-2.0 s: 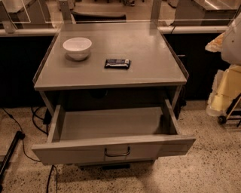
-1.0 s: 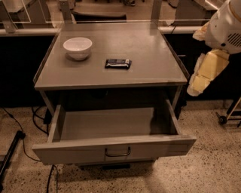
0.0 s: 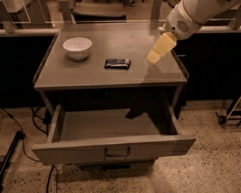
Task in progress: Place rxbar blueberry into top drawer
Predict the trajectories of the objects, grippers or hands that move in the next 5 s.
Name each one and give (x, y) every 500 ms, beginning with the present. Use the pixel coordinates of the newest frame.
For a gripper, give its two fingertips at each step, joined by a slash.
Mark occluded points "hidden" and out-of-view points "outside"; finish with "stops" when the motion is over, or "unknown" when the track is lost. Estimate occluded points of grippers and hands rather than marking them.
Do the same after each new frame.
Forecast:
robot gripper with yellow fingers: (148, 64)/(159, 29) (149, 66)/(159, 30) (143, 68)/(155, 33) (135, 69)/(150, 37) (127, 69)/(144, 40) (121, 71)/(136, 44) (115, 72)/(129, 46) (112, 73)/(125, 47) (111, 74)/(125, 49) (111, 76)/(125, 51) (112, 77)/(125, 52)

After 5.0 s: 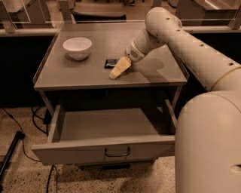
dark blue rxbar blueberry bar: (117, 64) (117, 64) (117, 64) (117, 63) (118, 61) (122, 63) (129, 67) (132, 71) (139, 82) (142, 100) (139, 111)
robot gripper with yellow fingers: (112, 77)/(125, 52) (113, 74)/(124, 54) (113, 71)/(122, 56) (116, 67)/(119, 60) (116, 65)/(119, 58) (121, 67)/(124, 59) (129, 72)/(132, 62) (131, 76)/(134, 65) (137, 88)/(139, 75) (140, 106)/(141, 92) (138, 117)/(139, 103)

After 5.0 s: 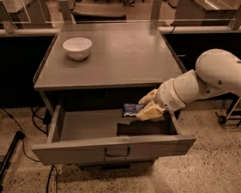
dark blue rxbar blueberry bar: (139, 111) (140, 111) (137, 112) (134, 113) (128, 116) (122, 119) (118, 124) (116, 126) (114, 127) (115, 128) (116, 129)
robot gripper with yellow fingers: (138, 117)/(139, 103) (138, 118)/(140, 103) (136, 118)/(137, 104) (132, 119)/(134, 105) (127, 122)/(128, 109) (122, 125)/(123, 112) (118, 129)/(119, 116) (116, 130)/(117, 117) (114, 132)/(114, 119) (114, 133)/(115, 120) (115, 133)/(116, 121)

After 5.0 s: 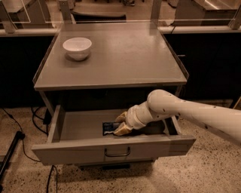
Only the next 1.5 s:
robot gripper with yellow fingers: (115, 133)/(116, 121) (115, 132)/(115, 120) (117, 136)/(119, 111) (119, 140)/(122, 102)

